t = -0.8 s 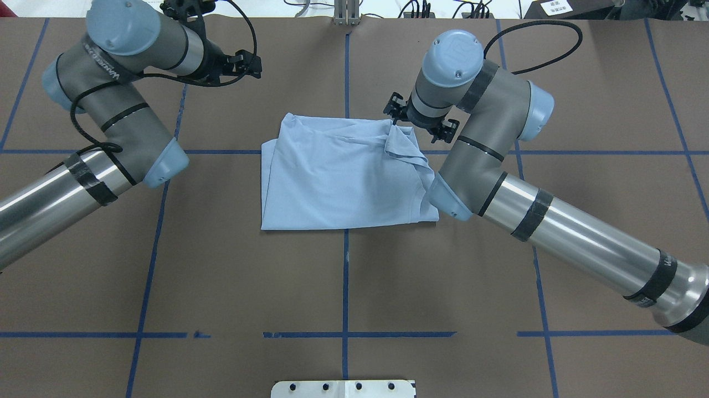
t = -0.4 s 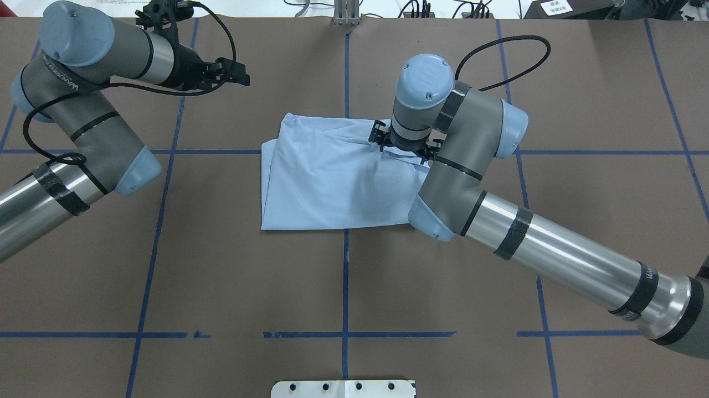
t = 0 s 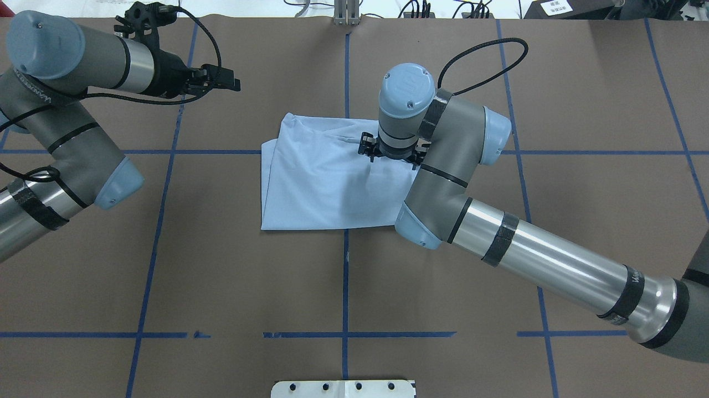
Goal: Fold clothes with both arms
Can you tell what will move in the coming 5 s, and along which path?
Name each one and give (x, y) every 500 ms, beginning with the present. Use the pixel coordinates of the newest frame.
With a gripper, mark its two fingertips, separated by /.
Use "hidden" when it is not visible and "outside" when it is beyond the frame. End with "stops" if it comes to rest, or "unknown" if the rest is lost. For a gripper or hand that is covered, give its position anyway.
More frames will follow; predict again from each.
robot's left gripper: (205, 90)/(239, 86) (202, 93)/(237, 88) (203, 94)/(238, 90) (204, 93)/(238, 89) (202, 92)/(237, 88) (200, 95)/(234, 91) (203, 93)/(238, 88) (204, 95)/(238, 89) (190, 105)/(224, 100) (82, 53)/(123, 62) outside
robot's right gripper: (375, 159)/(413, 166) (386, 166)/(424, 170) (395, 156)/(433, 158) (382, 147)/(420, 149) (380, 146)/(418, 148) (386, 144)/(423, 145) (404, 133)/(441, 134) (420, 126)/(458, 125) (439, 97)/(480, 97) (547, 68)/(595, 64) (674, 78)/outside

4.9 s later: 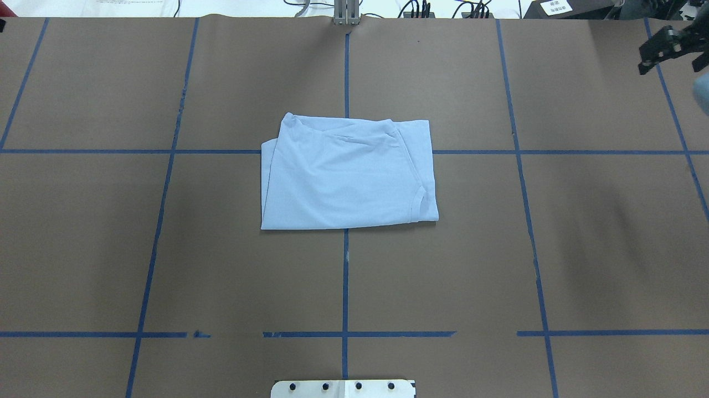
robot's right gripper: (646, 72)/(696, 69) outside outside outside outside outside outside outside stops

